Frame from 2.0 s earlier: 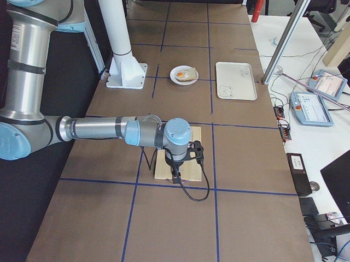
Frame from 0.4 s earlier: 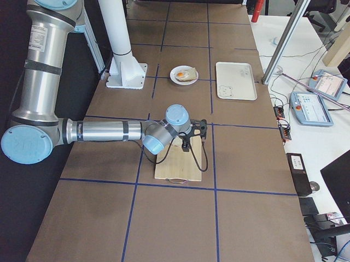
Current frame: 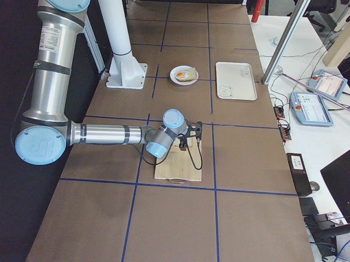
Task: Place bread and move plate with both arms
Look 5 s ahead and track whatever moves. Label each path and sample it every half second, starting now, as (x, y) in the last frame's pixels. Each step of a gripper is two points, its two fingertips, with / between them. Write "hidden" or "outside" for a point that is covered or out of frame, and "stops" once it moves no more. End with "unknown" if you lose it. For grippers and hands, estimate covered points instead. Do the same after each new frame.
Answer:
robot's right gripper: (188, 131)/(186, 147) (188, 138)/(187, 151) (189, 137)/(188, 149) (188, 137)/(187, 148) (188, 141)/(187, 145) (187, 143)/(187, 143) (187, 138)/(187, 138) (187, 125)/(187, 125) (192, 108)/(192, 108) (200, 84)/(200, 84) (195, 65)/(195, 65)

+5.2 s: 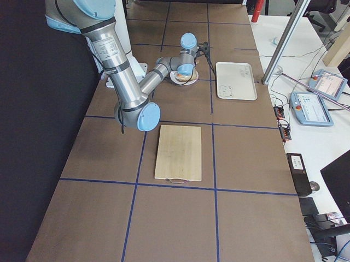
robot's left gripper: outside/(187, 1) outside/(187, 1) outside/(187, 1) outside/(187, 1) outside/(187, 0) outside outside (200, 4)/(196, 7) (195, 22)/(194, 23) (190, 43)/(192, 43) (181, 58)/(184, 57)
robot's right gripper: (194, 62)/(194, 62) (192, 64)/(192, 64) (191, 70)/(191, 70) (191, 74)/(191, 75) (193, 72)/(193, 79) (203, 81)/(205, 92) (205, 108)/(212, 121) (188, 149)/(196, 164) (178, 160)/(184, 177) stops

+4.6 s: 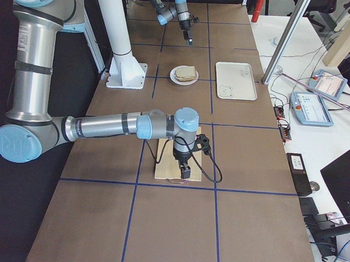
plain bread slice: (186, 72) (186, 72) (186, 72) (186, 72) (186, 72) (186, 72) (187, 71) (203, 67) (220, 64) (229, 68) (238, 72)
round white plate: (184, 75) (184, 75) (184, 75) (184, 75) (184, 75) (185, 75) (185, 74) (200, 70) (217, 67) (226, 72) (236, 76)
bread slice with fried egg: (186, 75) (186, 75) (186, 75) (186, 75) (186, 75) (186, 75) (186, 74) (202, 70) (219, 67) (228, 71) (237, 76)
robot's left gripper: (188, 47)/(191, 47) (180, 60)/(183, 59) (182, 66)/(184, 65) (183, 69)/(185, 68) (183, 70)/(184, 69) (182, 71)/(183, 70) (182, 68)/(182, 68) (189, 62)/(189, 62) (212, 62)/(213, 62) (228, 70)/(228, 70) (227, 72)/(231, 70)

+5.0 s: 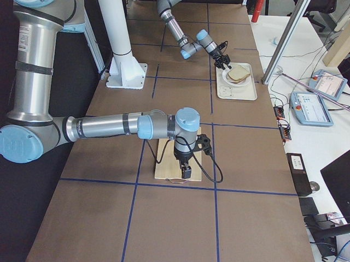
robot's left gripper: (227, 72)/(231, 70) (216, 64)/(223, 59) (209, 46)/(213, 43) (211, 29)/(212, 30) (210, 12)/(207, 17) (199, 2)/(197, 6) (190, 0)/(189, 5) outside/(188, 4) stops

